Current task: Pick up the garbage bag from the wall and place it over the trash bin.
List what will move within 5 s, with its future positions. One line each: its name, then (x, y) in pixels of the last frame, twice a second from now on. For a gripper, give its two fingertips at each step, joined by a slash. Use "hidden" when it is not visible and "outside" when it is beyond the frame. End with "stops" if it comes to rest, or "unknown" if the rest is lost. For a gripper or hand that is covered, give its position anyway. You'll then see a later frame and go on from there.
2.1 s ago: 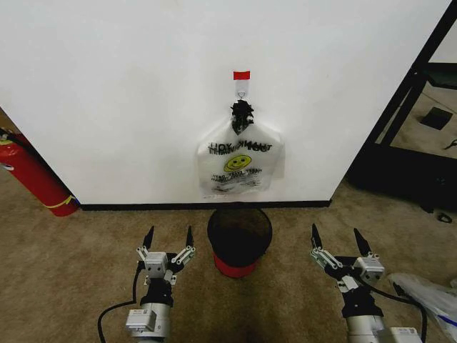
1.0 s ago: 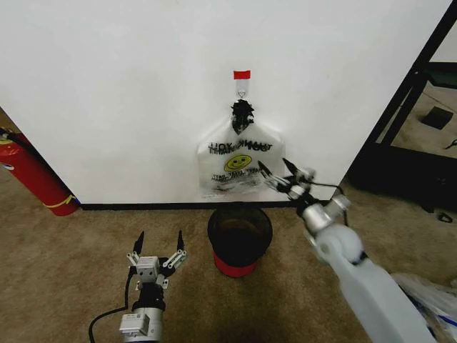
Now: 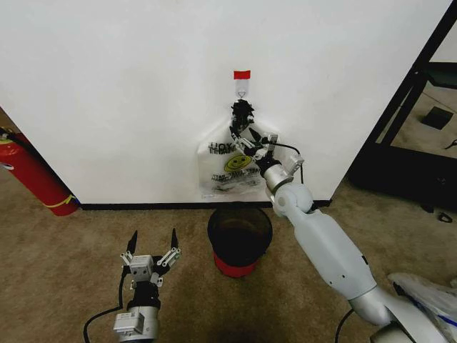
black tape tab: (240, 128) (240, 128) (243, 126) (247, 142) (245, 145) (240, 132) (240, 128) (240, 127) (240, 127) (241, 128) (244, 129)
robot's left gripper: (138, 232)/(172, 230) (139, 232)/(173, 230) (135, 229)/(170, 226) (139, 230)/(174, 228) (144, 231)/(178, 229) (150, 230)/(183, 228) (147, 232)/(180, 230) stops
robot's right gripper: (250, 129)/(233, 128) (246, 126)/(240, 125) (246, 124)/(246, 124) (253, 147)/(253, 147) (254, 172)/(254, 172) (262, 190)/(262, 190) (257, 158)/(250, 159) (258, 145)/(239, 144) (250, 134)/(232, 126) (249, 128)/(237, 119) (250, 124)/(247, 122)

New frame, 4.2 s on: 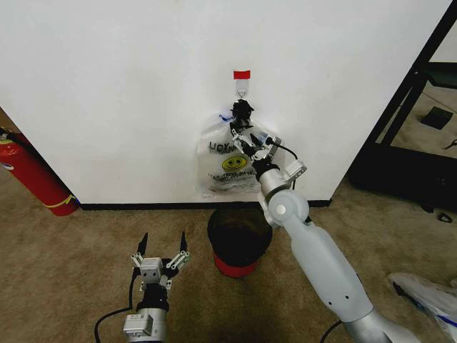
clear plastic bag with blue handles: (238, 155) (238, 155) (238, 155) (239, 155) (246, 159) (254, 163) (250, 172) (246, 180) (246, 185) stops
black tape tab: (240, 127) (242, 128) (245, 130) (247, 131) (251, 153) (254, 175) (253, 197) (252, 220) (250, 237) (248, 252) (252, 251)
robot's left gripper: (148, 235)/(182, 233) (147, 236)/(181, 234) (147, 234)/(181, 232) (149, 235)/(183, 233) (152, 234)/(186, 233) (156, 234)/(190, 233) (159, 235)/(192, 234) (160, 235)/(193, 234) (163, 235)/(196, 235) (164, 235)/(197, 235) (166, 236)/(199, 236)
robot's right gripper: (250, 133)/(234, 124) (248, 127)/(241, 120) (250, 123)/(250, 123) (253, 136)/(253, 136) (253, 163)/(253, 163) (257, 181)/(257, 181) (257, 206)/(257, 206) (254, 224)/(254, 224) (249, 247)/(249, 247) (249, 260)/(249, 260) (248, 271)/(247, 271)

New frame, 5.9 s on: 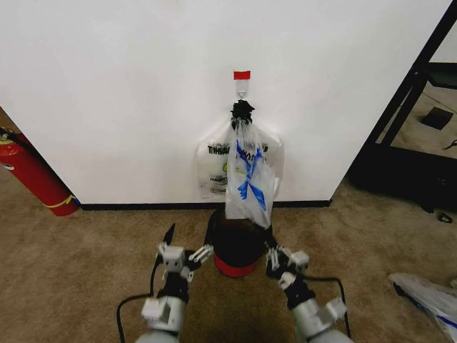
clear plastic bag with blue handles: (250, 179) (252, 177) (253, 177) (254, 176) (255, 176) (257, 175) (258, 175) (258, 174) (258, 174) (243, 173) (231, 173)
black tape tab: (265, 231) (270, 224) (273, 225) (275, 225) (277, 225) (280, 225) (279, 226) (278, 227) (278, 226) (286, 219) (290, 217)
robot's left gripper: (176, 225)/(208, 227) (208, 187)/(238, 196) (228, 183)/(254, 198) (243, 178)/(259, 190) (244, 177)/(263, 197) (247, 178)/(263, 199) (250, 183)/(264, 202) (249, 179)/(261, 195) (252, 182)/(255, 187) (243, 173)/(243, 173) (230, 171)/(230, 171)
robot's right gripper: (264, 231)/(264, 231) (274, 225)/(274, 225) (275, 229)/(274, 229) (278, 230)/(278, 230) (280, 229)/(280, 229) (284, 228)/(284, 228) (282, 231)/(282, 231) (281, 232)/(281, 232) (281, 231)/(281, 231) (286, 226)/(286, 226) (294, 216)/(293, 216)

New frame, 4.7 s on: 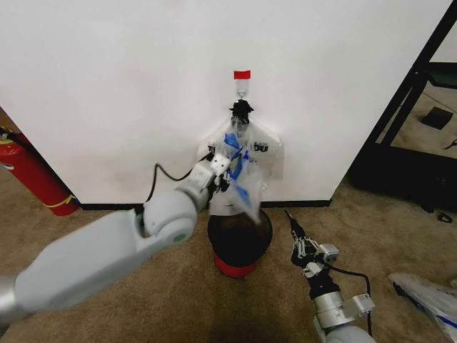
clear plastic bag with blue handles: (237, 173) (226, 173) (231, 173) (231, 173) (232, 173) (233, 172) (233, 172) (241, 174) (254, 179) (259, 191) (256, 195)
black tape tab: (289, 217) (291, 218) (258, 274) (258, 285) (258, 289) stops
robot's left gripper: (228, 164)/(228, 164) (229, 171)/(229, 172) (228, 170)/(228, 170) (229, 171)/(230, 171) (231, 175)/(231, 175) (231, 175)/(232, 175) (230, 174)/(230, 174) (211, 168)/(211, 168) (206, 183)/(206, 183) (212, 199)/(212, 199) (214, 216)/(214, 216)
robot's right gripper: (292, 221)/(292, 221) (302, 205)/(296, 205) (283, 184)/(264, 185) (266, 183)/(244, 191) (257, 181)/(235, 192) (242, 181)/(230, 187) (240, 182)/(239, 183) (269, 171)/(269, 171) (303, 179)/(303, 179) (310, 197)/(310, 197) (310, 204)/(310, 204)

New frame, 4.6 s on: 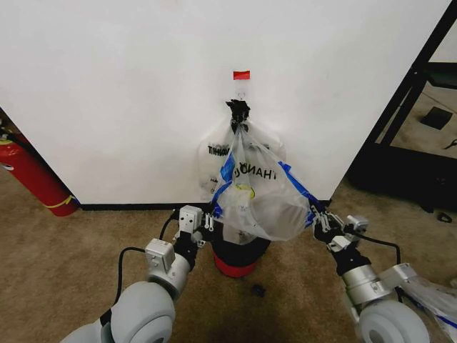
clear plastic bag with blue handles: (260, 193) (254, 195) (249, 197) (243, 199) (235, 208) (240, 215) (248, 218) (246, 223) (250, 231) (250, 236) (249, 241)
robot's left gripper: (213, 202)/(213, 202) (214, 215)/(214, 215) (218, 182)/(218, 182) (212, 188)/(212, 188) (203, 196)/(203, 196) (209, 222)/(210, 222) (220, 228)/(220, 228) (208, 230)/(209, 230) (202, 241)/(202, 241) (201, 252)/(201, 252) (201, 260)/(201, 260)
robot's right gripper: (310, 196)/(310, 196) (311, 205)/(311, 205) (311, 171)/(311, 171) (277, 178)/(277, 178) (259, 189)/(259, 189) (274, 220)/(274, 220) (288, 226)/(288, 226) (282, 232)/(282, 232) (291, 246)/(291, 246) (290, 246)/(290, 246) (289, 243)/(289, 243)

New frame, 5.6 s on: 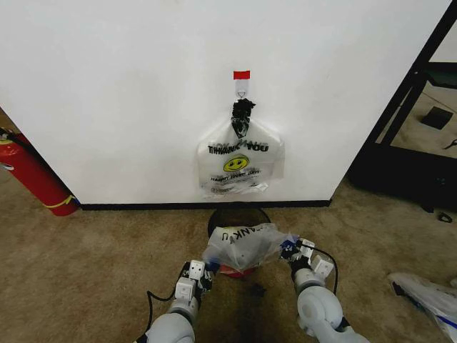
robot's left gripper: (206, 262)/(206, 262) (207, 263)/(207, 263) (197, 258)/(212, 262) (188, 251)/(218, 263) (182, 227)/(213, 237) (190, 199)/(215, 207) (209, 207)/(231, 212) (213, 203)/(232, 208) (218, 211)/(225, 214) (221, 216)/(221, 216) (199, 220)/(199, 220)
robot's right gripper: (287, 240)/(287, 240) (287, 237)/(287, 237) (300, 238)/(289, 234) (318, 241)/(292, 237) (331, 250)/(302, 251) (364, 246)/(331, 249) (382, 258)/(345, 255) (382, 258)/(346, 255) (380, 257)/(344, 254) (382, 258)/(346, 255) (379, 256)/(343, 252)

